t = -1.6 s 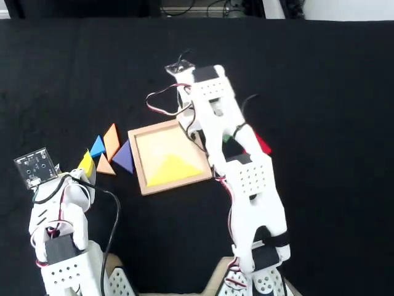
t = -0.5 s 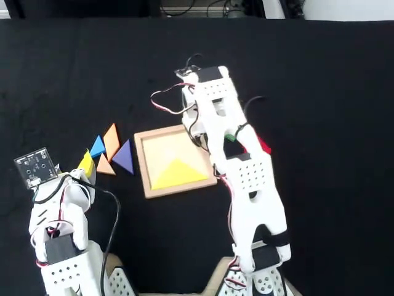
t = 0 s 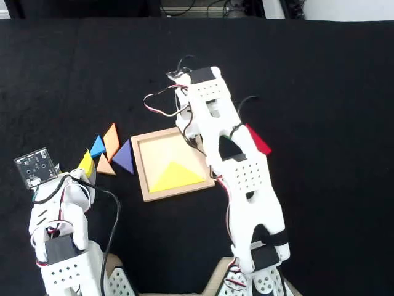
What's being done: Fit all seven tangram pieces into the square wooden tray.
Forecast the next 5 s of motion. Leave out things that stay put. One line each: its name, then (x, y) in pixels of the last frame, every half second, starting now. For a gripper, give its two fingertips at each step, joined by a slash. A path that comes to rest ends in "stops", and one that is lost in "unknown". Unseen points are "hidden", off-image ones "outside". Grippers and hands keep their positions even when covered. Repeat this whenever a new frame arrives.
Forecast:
right gripper: (199, 149)/(204, 147) (238, 143)/(243, 141) (262, 142)/(270, 139) (230, 158)/(245, 154) (255, 134)/(275, 133) (249, 144)/(271, 144) (245, 147)/(269, 149) (243, 148)/(267, 149) (243, 149)/(265, 146) (243, 149)/(264, 143) (242, 149)/(263, 141)

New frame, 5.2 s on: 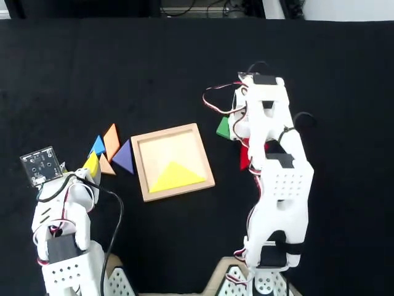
large red triangle: (251, 146) (250, 142) (236, 141) (203, 143) (171, 145) (161, 152) (159, 155) (162, 152) (164, 150) (159, 156) (152, 165)
right gripper: (242, 149)/(262, 141) (241, 143)/(261, 137) (226, 140)/(246, 135) (192, 143)/(210, 135) (158, 146)/(175, 135) (148, 152)/(165, 142) (141, 160)/(164, 146) (154, 137)/(171, 128) (166, 127)/(177, 122) (166, 138)/(172, 135) (161, 147)/(166, 144)

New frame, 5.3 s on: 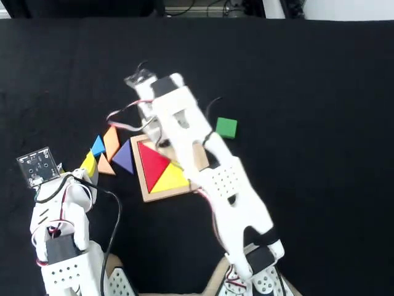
right gripper: (163, 145)/(169, 142) (167, 155)/(174, 152) (174, 154)/(180, 151) (176, 158)/(183, 155) (174, 158)/(181, 154) (173, 145)/(181, 142) (170, 146)/(177, 143) (179, 137)/(183, 132) (178, 141)/(180, 135) (179, 140)/(182, 135) (183, 138)/(185, 132)

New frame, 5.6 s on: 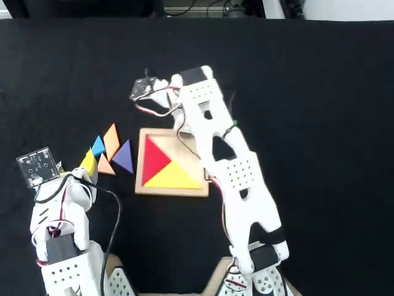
left gripper: (87, 151)/(91, 148) (87, 151)/(91, 148) (88, 151)/(91, 148) (90, 151)/(93, 148) (96, 156)/(99, 154) (109, 155)/(115, 154) (118, 139)/(128, 137) (109, 139)/(123, 134) (103, 136)/(120, 129) stops
right gripper: (187, 135)/(188, 129) (183, 130)/(185, 124) (191, 114)/(194, 109) (234, 98)/(241, 96) (256, 132)/(264, 132) (268, 140)/(275, 142) stops

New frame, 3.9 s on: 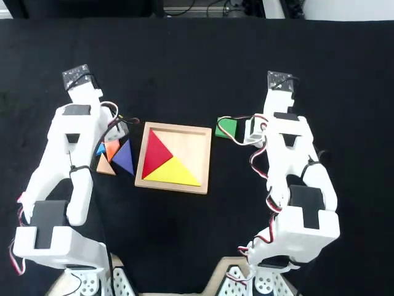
orange parallelogram: (111, 142) (111, 142) (111, 142) (111, 142) (112, 143) (112, 144) (111, 145) (109, 145) (107, 142) (132, 137) (180, 138)
small blue triangle: (97, 149) (97, 149) (97, 149) (97, 149) (97, 149) (97, 149) (96, 149) (94, 149) (92, 149) hidden (89, 150)
left gripper: (103, 136)/(120, 129) (102, 137)/(120, 130) (102, 138)/(121, 131) (101, 139)/(121, 133) (104, 143)/(122, 137) (105, 145)/(119, 141) (106, 146)/(114, 143) (105, 146)/(113, 143) (103, 142)/(111, 140) (127, 136)/(135, 136) (176, 137)/(185, 138)
right gripper: (268, 140)/(275, 141) (267, 141)/(274, 142) (266, 141)/(273, 142) (265, 142)/(272, 142) (265, 142)/(272, 142) (265, 142)/(272, 142) (265, 142)/(272, 142) (265, 142)/(272, 142) (265, 142)/(272, 142) (275, 141)/(282, 143) (295, 140)/(301, 143)

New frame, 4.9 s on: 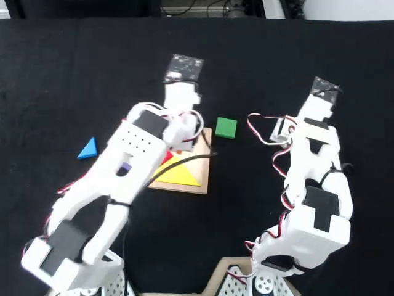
orange parallelogram: (179, 137) (186, 144) (192, 152) (198, 161) (199, 163) (198, 163) (197, 163) (191, 160) (191, 160) (191, 160) (193, 163)
left gripper: (175, 136)/(183, 137) (181, 143)/(190, 144) (188, 151)/(196, 151) (194, 160)/(203, 161) (194, 161)/(203, 162) (191, 161)/(202, 161) (187, 160)/(201, 160) (185, 157)/(198, 157) (178, 147)/(189, 147) (175, 147)/(184, 146) (184, 153)/(193, 153)

